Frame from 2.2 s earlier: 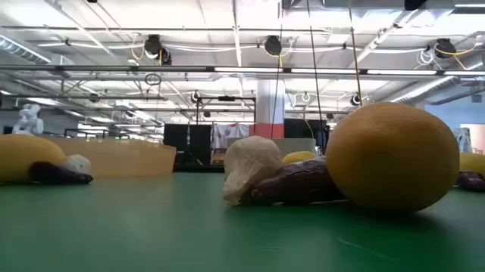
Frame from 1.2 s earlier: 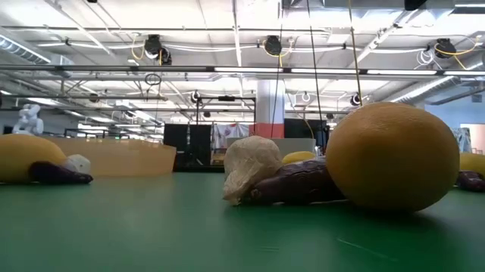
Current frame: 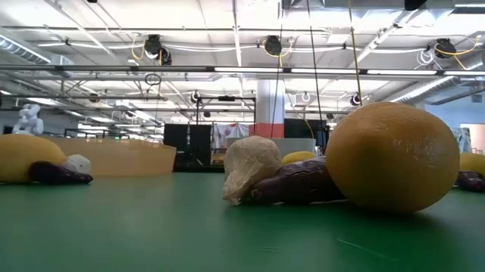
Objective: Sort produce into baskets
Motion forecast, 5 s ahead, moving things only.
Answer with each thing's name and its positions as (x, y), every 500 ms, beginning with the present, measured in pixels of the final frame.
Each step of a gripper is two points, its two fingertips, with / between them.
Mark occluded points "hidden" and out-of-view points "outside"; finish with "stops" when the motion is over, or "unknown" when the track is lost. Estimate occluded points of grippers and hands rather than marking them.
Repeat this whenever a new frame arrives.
robot's left gripper: outside outside outside outside (167, 55)/(166, 52) (170, 94)/(169, 93) (182, 73)/(180, 70) (228, 84)/(223, 79) (238, 67)/(238, 70) (204, 66)/(204, 67) (176, 86)/(176, 88)
robot's right gripper: outside outside outside outside (318, 51)/(318, 51) (309, 45)/(309, 45) (289, 34)/(289, 34) (290, 71)/(290, 71) (291, 89)/(292, 99) (279, 89)/(286, 101) (293, 137)/(306, 139)

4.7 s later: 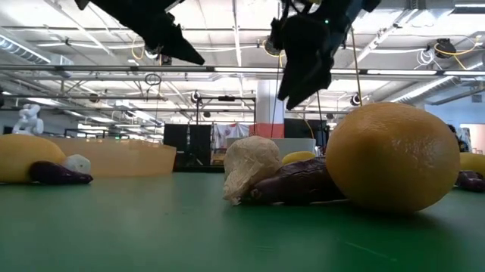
small yellow lemon: (300, 164) (300, 164) (300, 164) (295, 156) (284, 134) (272, 113) (263, 113) (267, 128) hidden hidden hidden
robot's left gripper: (201, 59)/(203, 61) (160, 85)/(161, 87) (144, 83)/(145, 83) (141, 77)/(143, 74) (142, 77)/(142, 75) (149, 75)/(152, 75) (156, 71)/(162, 73) (165, 80)/(168, 80) stops
robot's right gripper: (280, 104)/(287, 112) (296, 145)/(309, 151) (293, 149)/(306, 154) (291, 164)/(304, 166) (296, 181)/(307, 180) (273, 128)/(283, 132) (251, 118)/(263, 120) (257, 122)/(271, 125) (275, 112)/(288, 114) (323, 127)/(335, 125) (332, 140)/(341, 139)

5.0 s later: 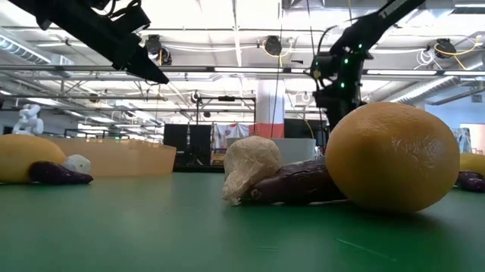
round orange: hidden hidden hidden hidden (317, 131) (277, 111) (276, 108) hidden hidden hidden hidden
robot's left gripper: (165, 81)/(168, 81) (165, 81)/(168, 80) (166, 79)/(169, 78) (166, 79)/(169, 78) (165, 80)/(169, 80) (164, 84)/(165, 83) (163, 84)/(165, 84) (164, 84)/(165, 84) (149, 100)/(154, 97) (147, 112)/(153, 108) (113, 94)/(127, 97)
robot's right gripper: (332, 140)/(341, 139) (341, 160)/(347, 157) (347, 166)/(352, 162) (346, 158)/(350, 156) (312, 124)/(319, 124) (269, 105)/(277, 108) (270, 105)/(280, 106) (270, 105)/(281, 106) (259, 92)/(268, 98) outside/(173, 20) (58, 35)/(82, 47)

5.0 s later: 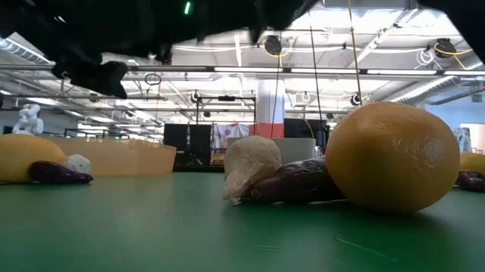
large yellow lemon: (23, 159) (23, 159) (23, 159) (23, 159) (23, 159) (23, 153) (57, 138) (139, 110) (222, 82) (245, 98) (261, 109)
robot's left gripper: (113, 94)/(127, 97) (114, 89)/(128, 92) (116, 89)/(130, 91) (121, 87)/(134, 88) (121, 86)/(135, 88) (121, 86)/(134, 88) (121, 87)/(134, 89) (121, 87)/(134, 89) (125, 90)/(138, 90) (130, 97)/(141, 94) (129, 99)/(141, 97)
robot's right gripper: (58, 35)/(82, 47) (8, 75)/(40, 82) outside/(35, 118) outside/(39, 137) outside/(36, 157) outside/(32, 151) (19, 107)/(46, 114) (131, 34)/(134, 49) (224, 82)/(223, 93) (246, 101)/(252, 110) (258, 111)/(268, 115)

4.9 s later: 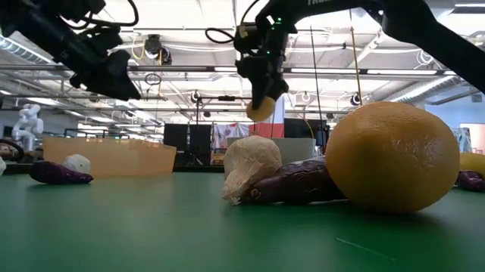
glossy orange: (393, 157) (393, 157) (393, 157) (393, 157) (393, 157) (393, 157) (393, 157) (394, 157) (402, 157) (356, 134) (310, 111)
robot's left gripper: (129, 99)/(140, 97) (130, 99)/(141, 97) (130, 99)/(141, 97) (131, 100)/(141, 97) (133, 101)/(143, 97) (136, 100)/(145, 96) (139, 100)/(148, 96) stops
robot's right gripper: (256, 110)/(265, 114) (263, 112)/(275, 117) (267, 108)/(279, 115) (262, 67)/(266, 87) (321, 15)/(294, 42) (367, 31)/(320, 57) (462, 56)/(335, 85) outside/(344, 146) (461, 174)/(348, 164) (421, 100)/(329, 111) (270, 49)/(249, 46)

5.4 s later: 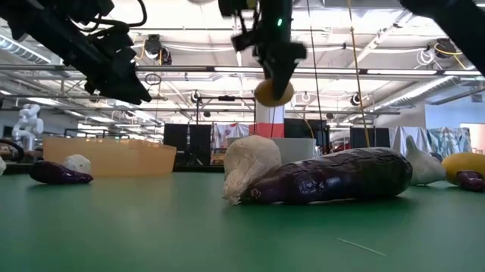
glossy orange: (274, 92) (262, 109) (258, 111) hidden hidden hidden hidden hidden hidden hidden hidden
yellow lemon: (466, 169) (466, 169) (466, 169) (466, 169) (466, 169) (466, 169) (466, 169) (466, 169) (466, 169) (462, 163) (446, 136)
robot's right gripper: (277, 100)/(271, 96) (257, 112)/(263, 113) (252, 111)/(259, 112) (257, 112)/(265, 113) (290, 89)/(295, 97) (373, 76)/(380, 81) (451, 127)/(458, 124) (465, 163)/(471, 159) (472, 181)/(477, 176) (478, 180)/(480, 175) (420, 130)/(424, 126)

